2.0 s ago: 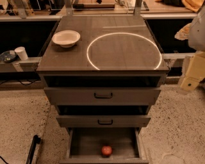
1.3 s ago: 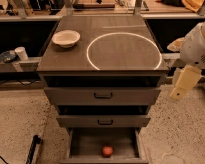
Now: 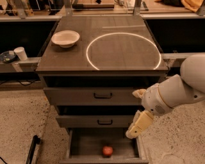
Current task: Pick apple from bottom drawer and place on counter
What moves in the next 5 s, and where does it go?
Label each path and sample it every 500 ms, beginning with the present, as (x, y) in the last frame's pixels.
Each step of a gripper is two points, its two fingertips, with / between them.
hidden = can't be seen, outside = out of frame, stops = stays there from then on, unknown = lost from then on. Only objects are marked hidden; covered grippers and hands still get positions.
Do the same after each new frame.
yellow two-finger gripper: (129, 136)/(133, 93) (121, 153)/(127, 113) (117, 155)/(125, 116) (116, 154)/(124, 117) (115, 157)/(123, 120) (114, 151)/(126, 119) (115, 146)/(129, 118) (114, 148)/(126, 119) (115, 153)/(121, 122) (114, 151)/(117, 129) (113, 150)/(114, 136)

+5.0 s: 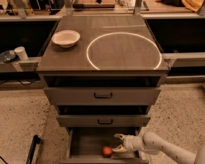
red apple: (108, 151) (108, 151) (108, 151) (108, 151) (107, 150) (107, 148) (106, 145) (108, 142) (110, 139) (112, 136) (112, 129)
yellow two-finger gripper: (113, 150)/(114, 136) (111, 152)/(113, 137) (110, 154)/(112, 138) (109, 155)/(111, 140) (107, 156)/(109, 141) (106, 154)/(108, 142) (105, 151)/(108, 140) (107, 148)/(110, 136) (109, 146)/(111, 133) (112, 144)/(113, 130) (113, 138)/(113, 123)

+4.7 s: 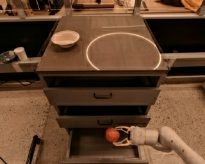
red apple: (112, 135) (112, 125) (111, 116) (112, 107) (117, 91) (121, 72) (123, 57) (123, 47) (123, 45) (122, 44) (123, 42)
yellow two-finger gripper: (113, 143)/(114, 129) (112, 135)/(113, 119) (111, 126)/(112, 110) (112, 117)/(113, 101) (117, 101)/(117, 84) (122, 82)/(121, 64) (123, 67)/(124, 49) (122, 56)/(126, 40) (120, 53)/(125, 38) (119, 49)/(125, 36) (119, 47)/(125, 35)

